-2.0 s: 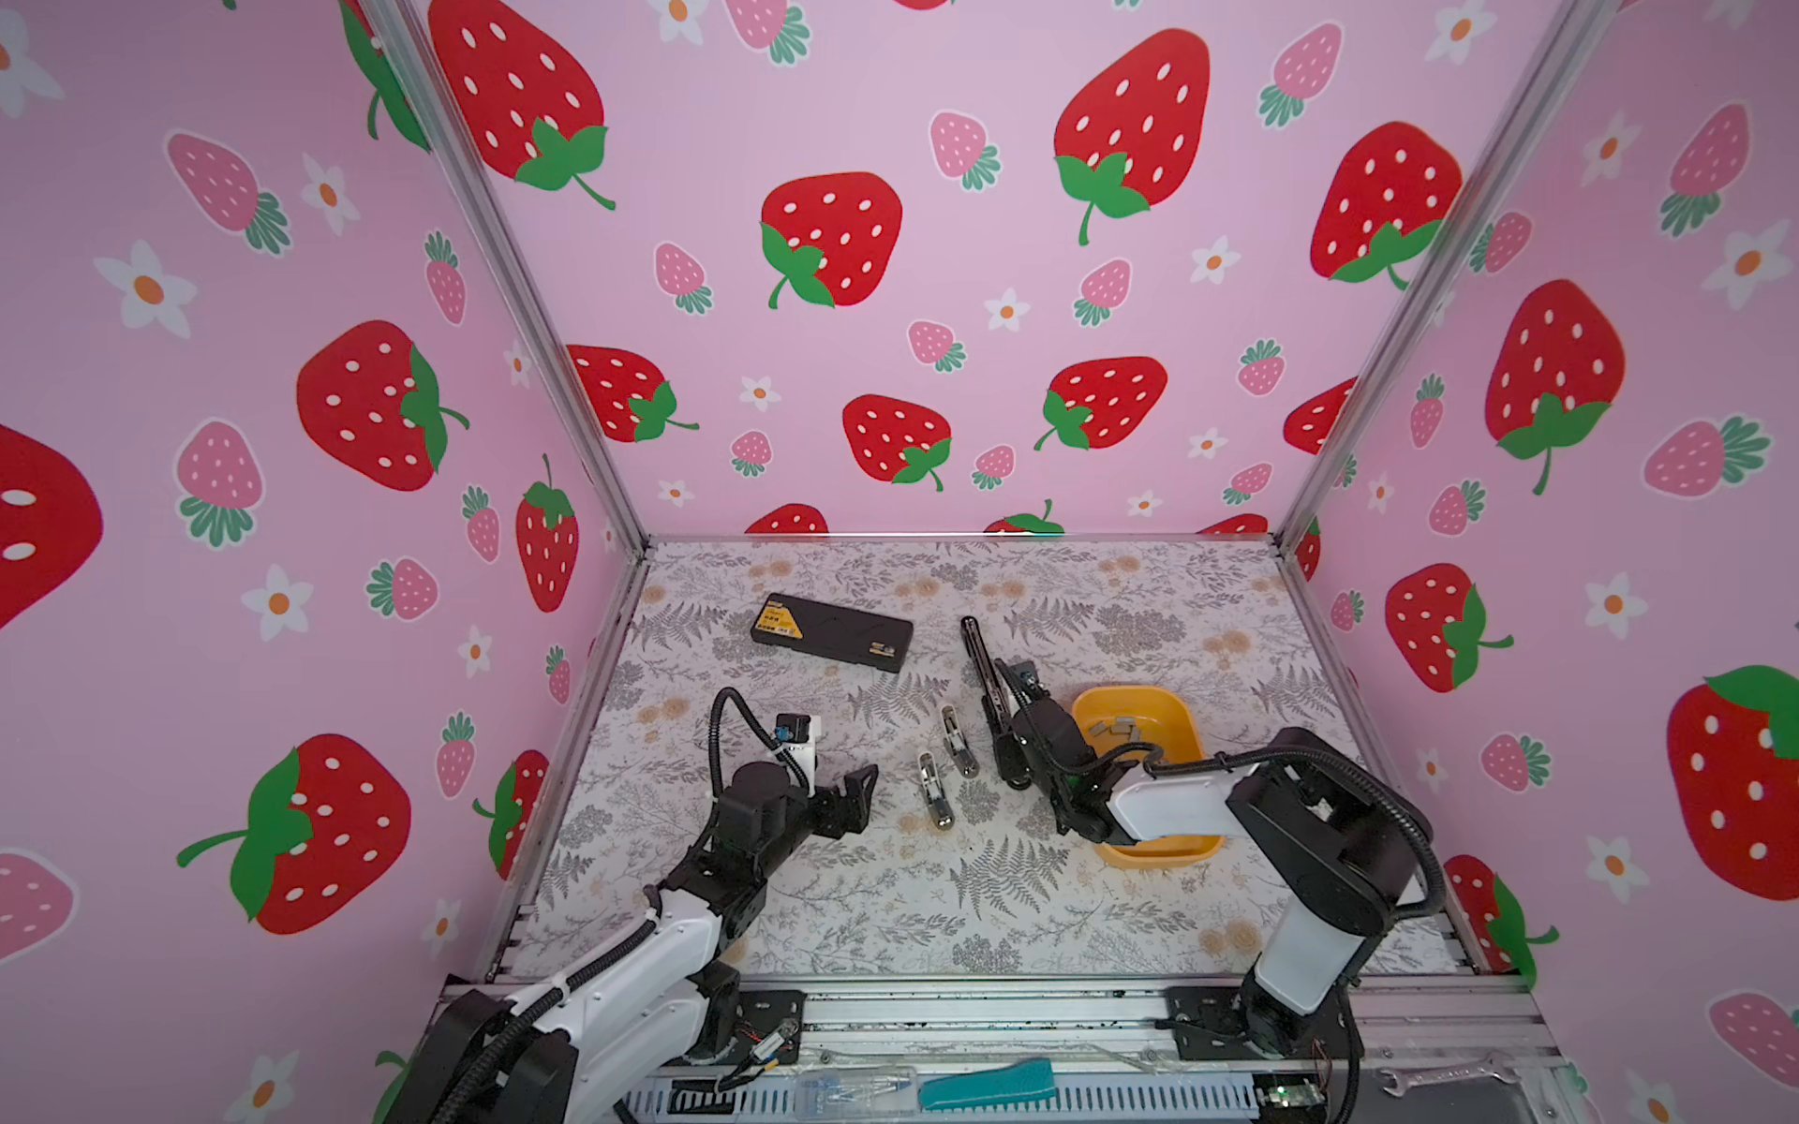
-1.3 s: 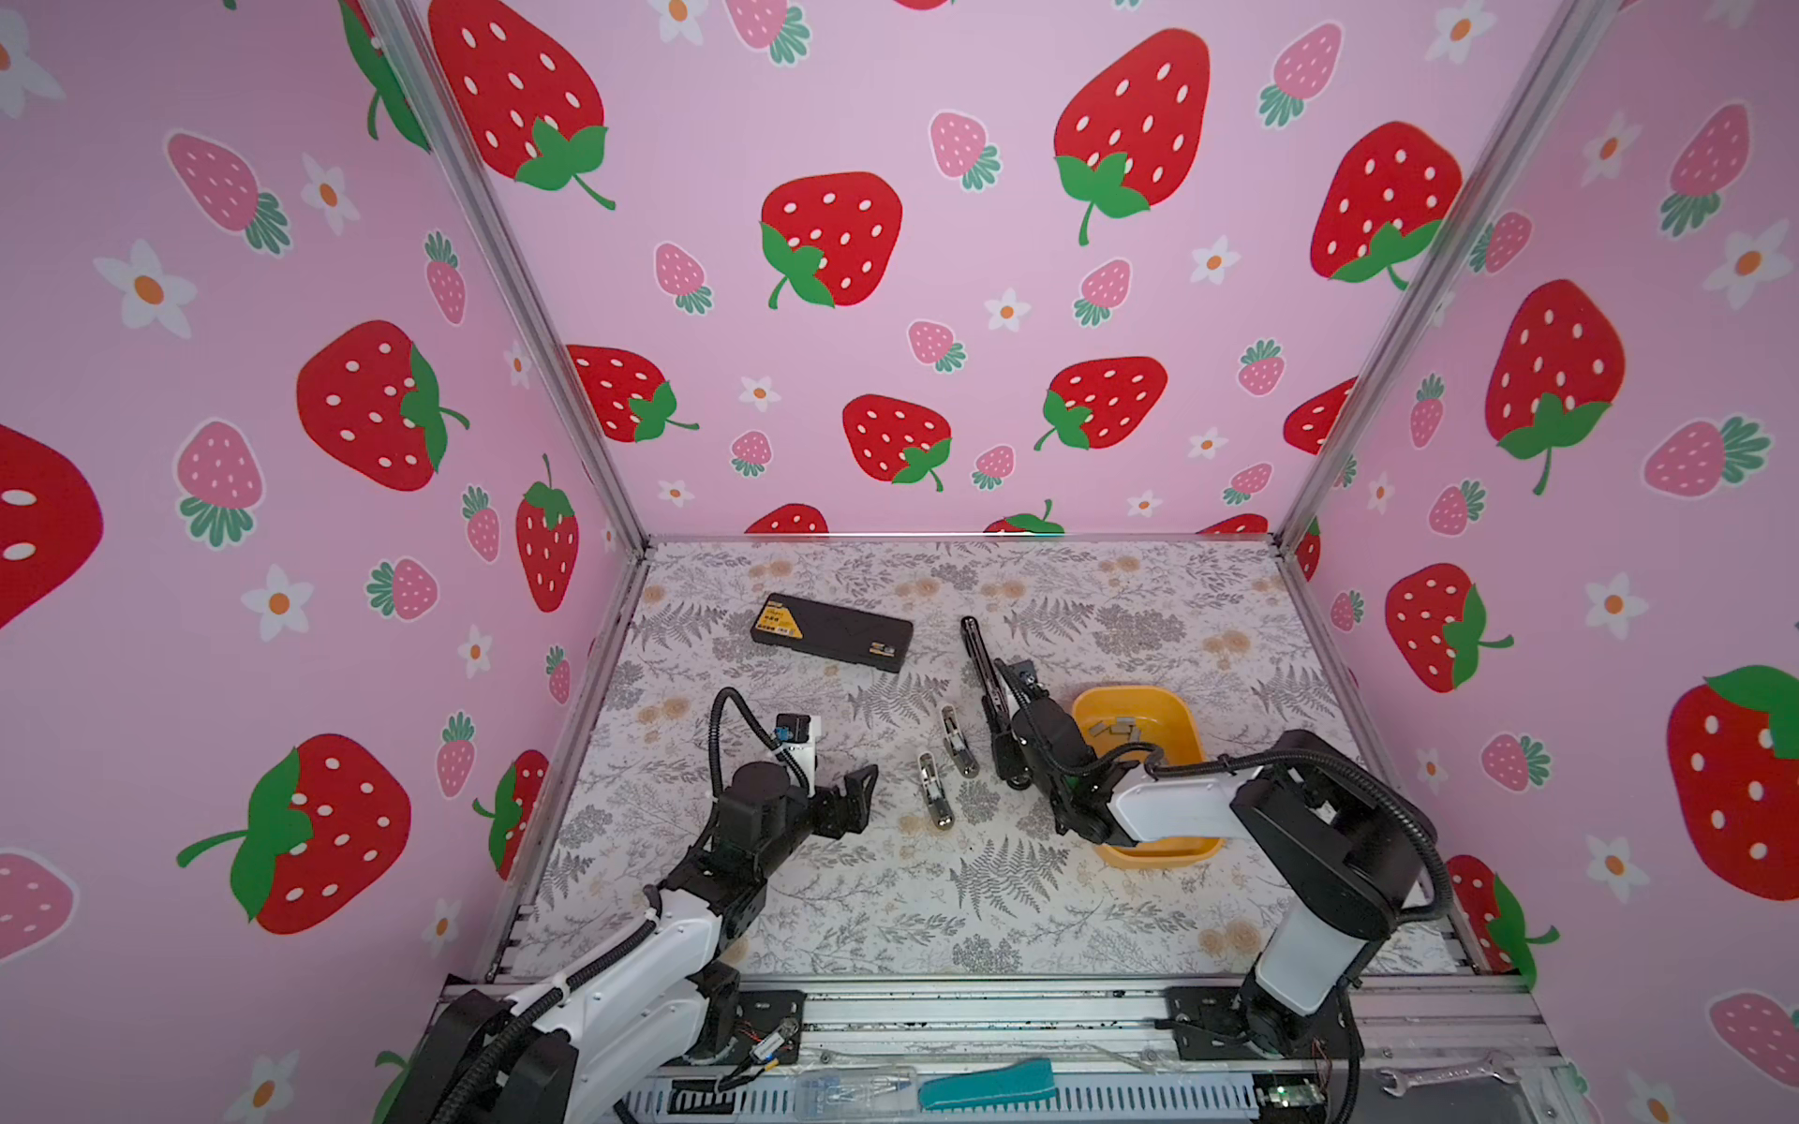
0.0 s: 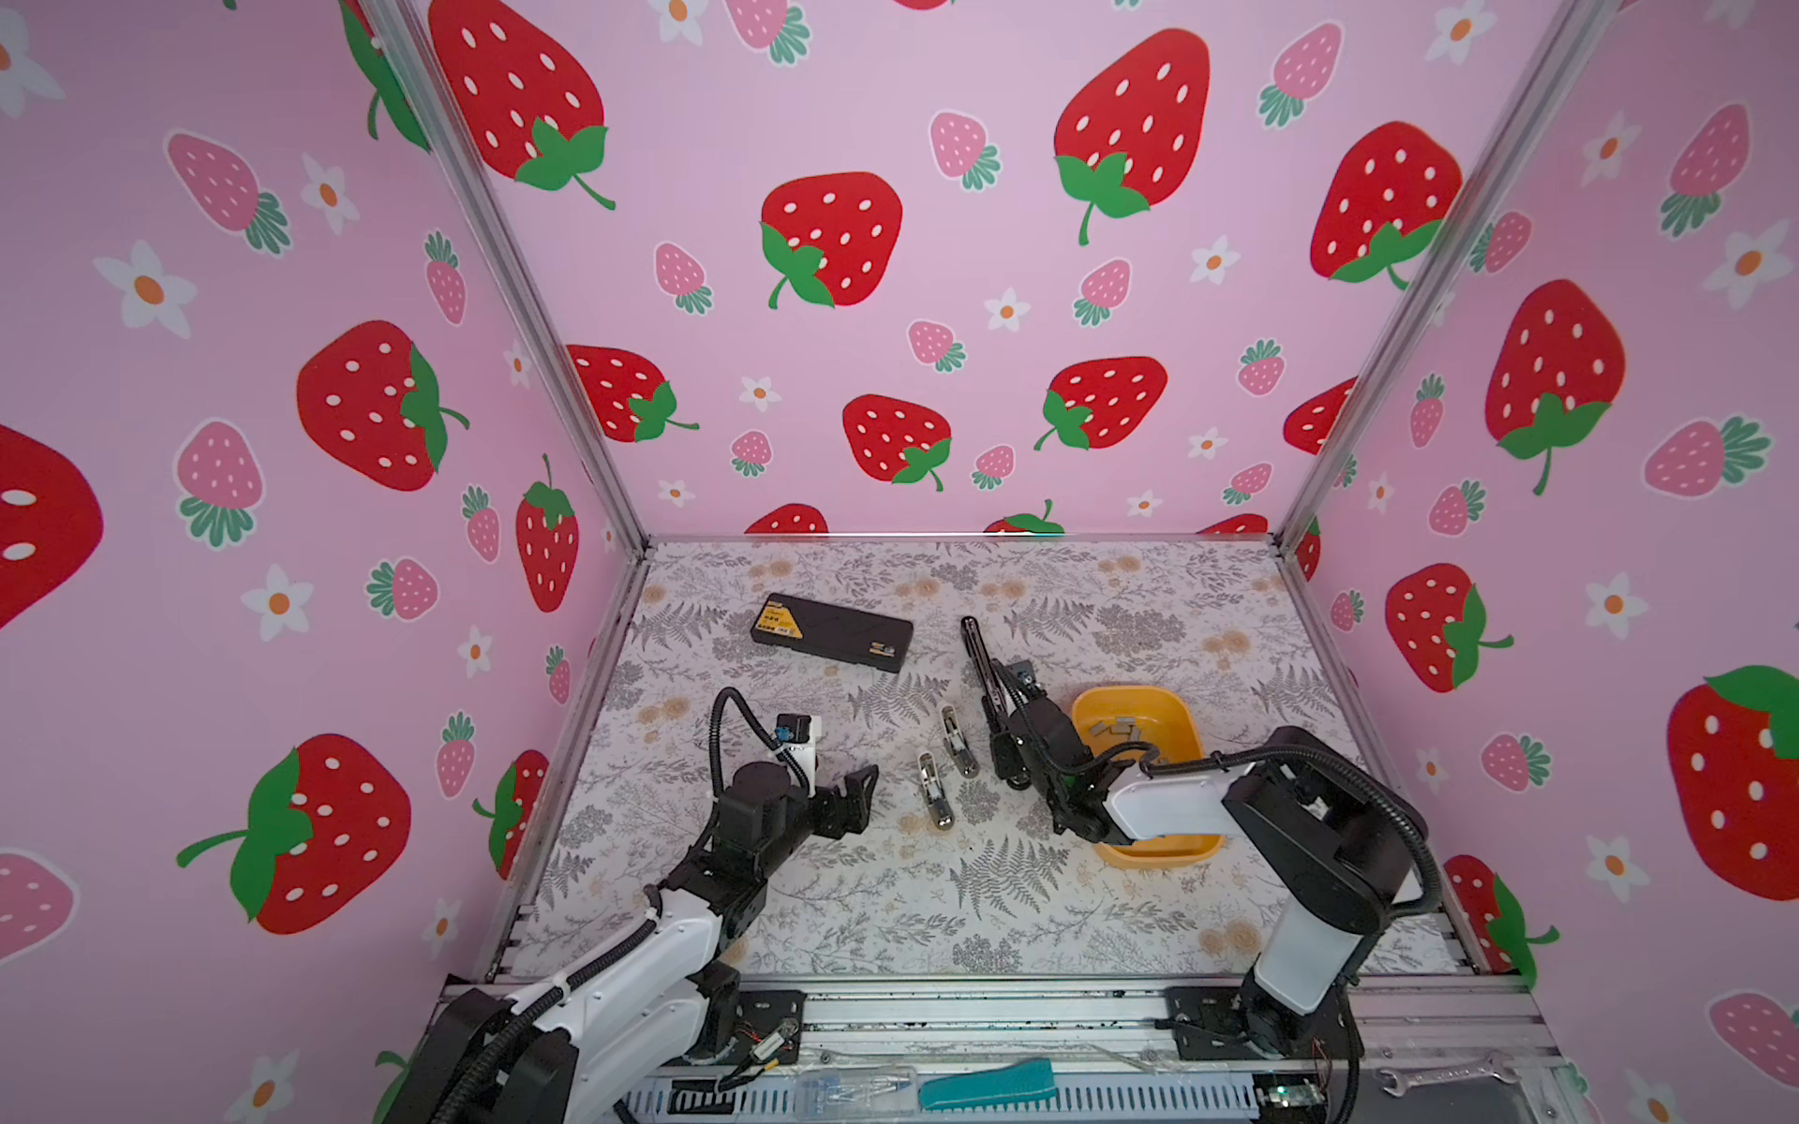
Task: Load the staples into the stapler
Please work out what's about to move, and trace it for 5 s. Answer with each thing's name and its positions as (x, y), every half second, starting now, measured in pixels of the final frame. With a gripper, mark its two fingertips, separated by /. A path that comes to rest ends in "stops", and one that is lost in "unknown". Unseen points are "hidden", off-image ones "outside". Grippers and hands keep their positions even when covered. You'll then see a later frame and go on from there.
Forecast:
right gripper: (995, 731)/(1006, 725) (992, 731)/(1003, 725) (994, 732)/(1005, 727) (1001, 740)/(1013, 735) (1005, 749)/(1017, 743) (1011, 762)/(1025, 757) (1007, 755)/(1021, 749) (1009, 750)/(1023, 745) (1012, 756)/(1026, 750) (1032, 770)/(1046, 764) (1021, 755)/(1036, 749)

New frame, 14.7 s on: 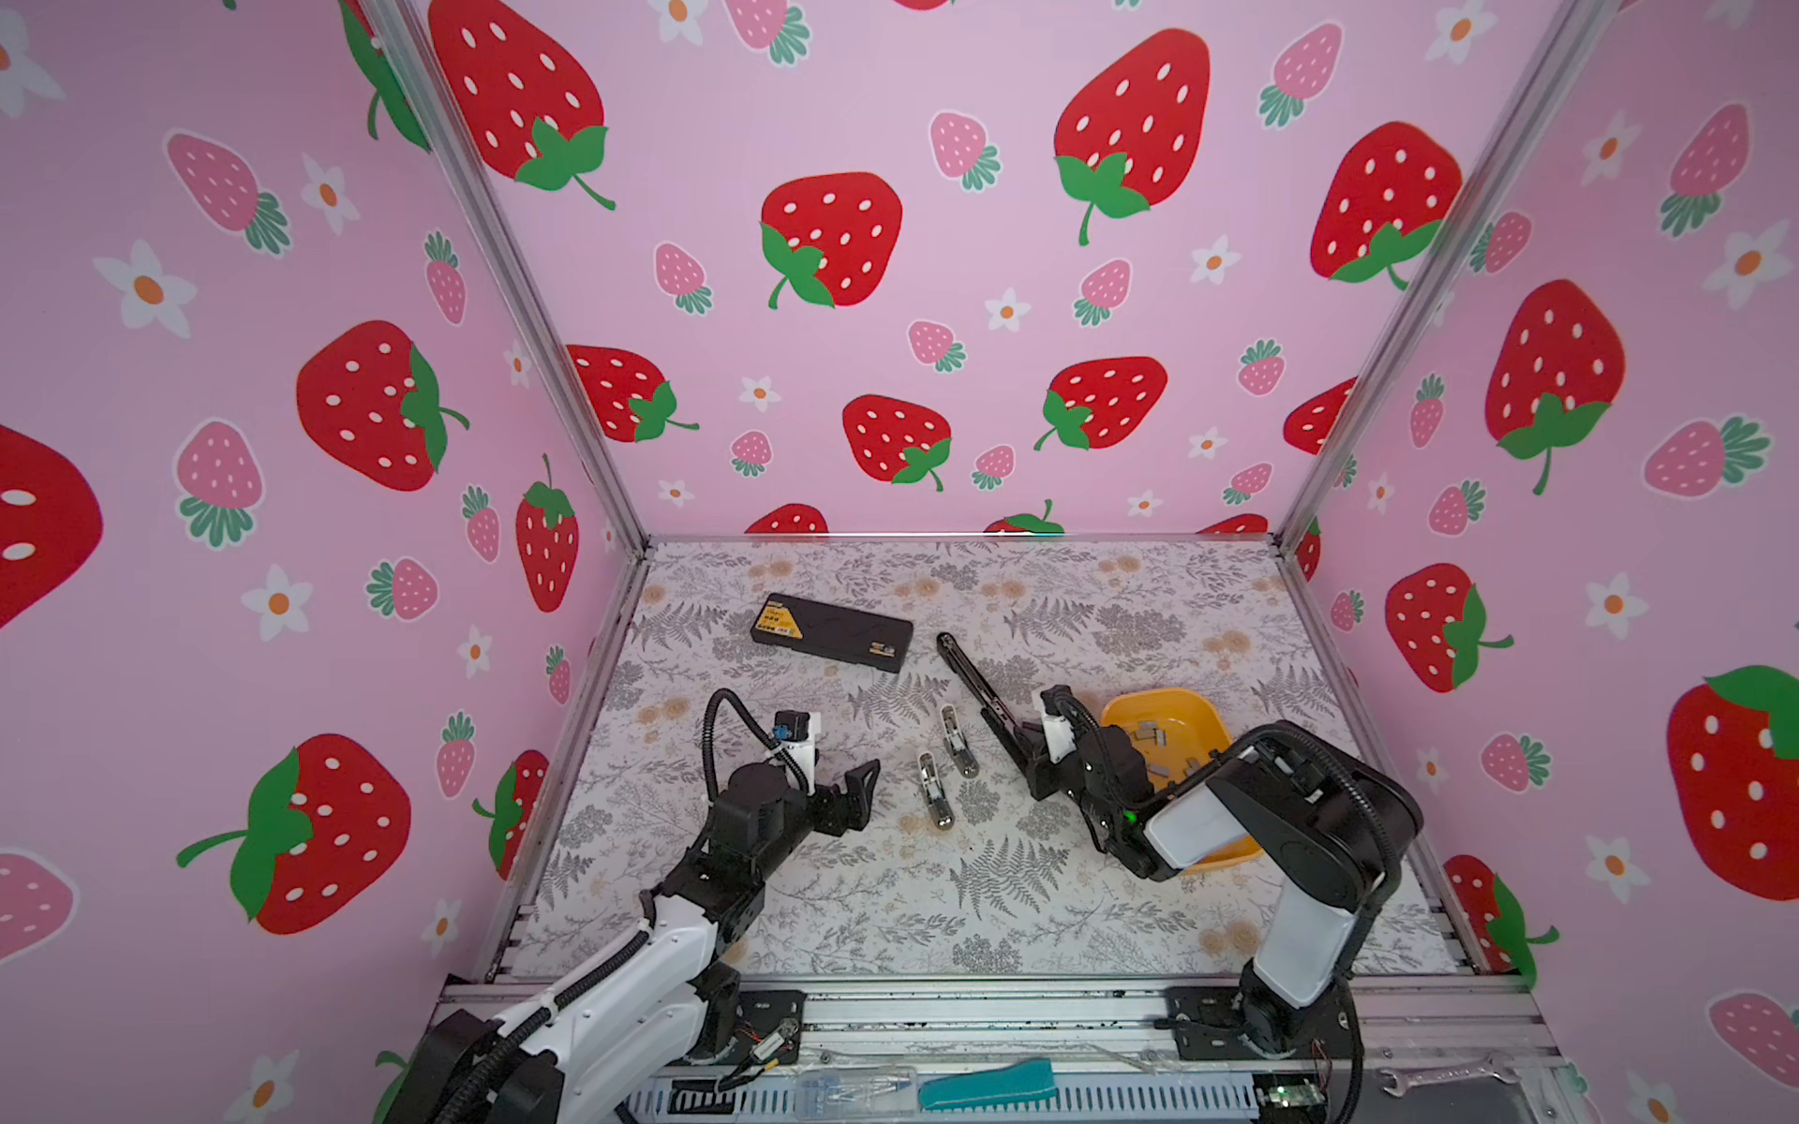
left gripper: (857, 764)/(880, 759) (857, 764)/(880, 759) (857, 764)/(880, 759) (857, 764)/(880, 759) (857, 764)/(880, 759) (857, 764)/(880, 759) (857, 764)/(880, 758) (867, 733)/(890, 728) (886, 688)/(912, 682) (895, 705)/(920, 697) (901, 702)/(926, 694)
right gripper: (1020, 759)/(1034, 753) (1020, 757)/(1034, 752) (1021, 756)/(1036, 750) (1021, 748)/(1033, 743) (1017, 743)/(1028, 737) (1015, 742)/(1026, 736) (1015, 744)/(1027, 738) (1039, 717)/(1052, 713) (1101, 666)/(1118, 662) (1143, 713)/(1159, 707) (1144, 732)/(1151, 738)

